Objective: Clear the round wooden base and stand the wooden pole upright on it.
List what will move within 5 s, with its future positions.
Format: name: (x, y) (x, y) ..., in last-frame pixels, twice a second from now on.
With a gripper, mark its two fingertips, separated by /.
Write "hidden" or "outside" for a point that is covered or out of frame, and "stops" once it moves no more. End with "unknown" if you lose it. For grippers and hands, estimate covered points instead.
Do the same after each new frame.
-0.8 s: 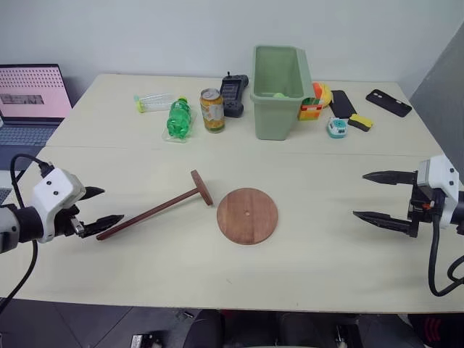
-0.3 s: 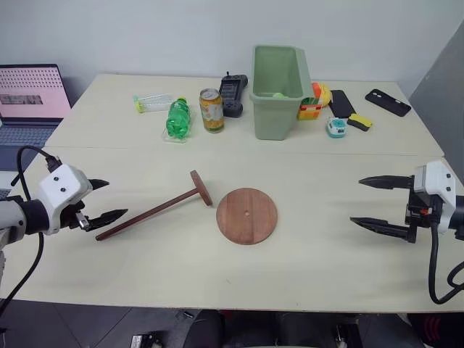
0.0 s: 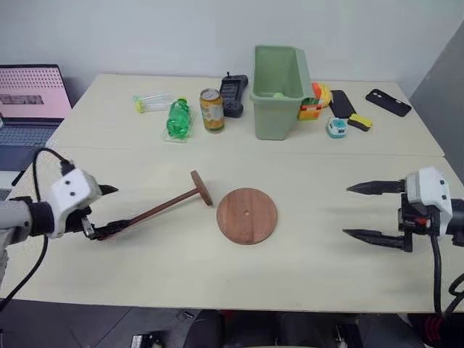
wooden pole with round top: (165, 204) (165, 204) (165, 204) (165, 204) (164, 196) (201, 146) (242, 120) (253, 132) (256, 145) (257, 154) (259, 155)
left gripper: (119, 189)/(133, 220) (168, 186)/(178, 215) (168, 186)/(177, 215) (171, 192)/(175, 213) (169, 191)/(173, 203) (211, 151)/(216, 158) (254, 128)/(259, 133) (265, 138)/(270, 143) (268, 149)/(273, 155) (269, 157)/(274, 162) (271, 158)/(275, 163)
right gripper: (346, 189)/(342, 230) (304, 210)/(306, 257) (297, 212)/(295, 258) (291, 213)/(287, 258) (290, 213)/(287, 260) (296, 205)/(288, 250) (295, 202)/(282, 243) (291, 204)/(278, 244) (292, 206)/(279, 245) stops

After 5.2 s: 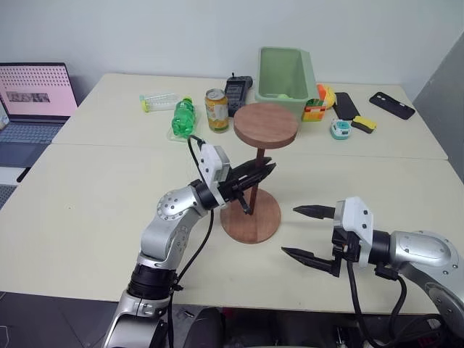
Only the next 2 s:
wooden pole with round top: (260, 156) (259, 157) (249, 164) (247, 167) (252, 167)
left gripper: (272, 158)/(276, 164) (270, 159)/(275, 165) (262, 164)/(267, 170) (260, 167)/(265, 172) (251, 182)/(265, 198)

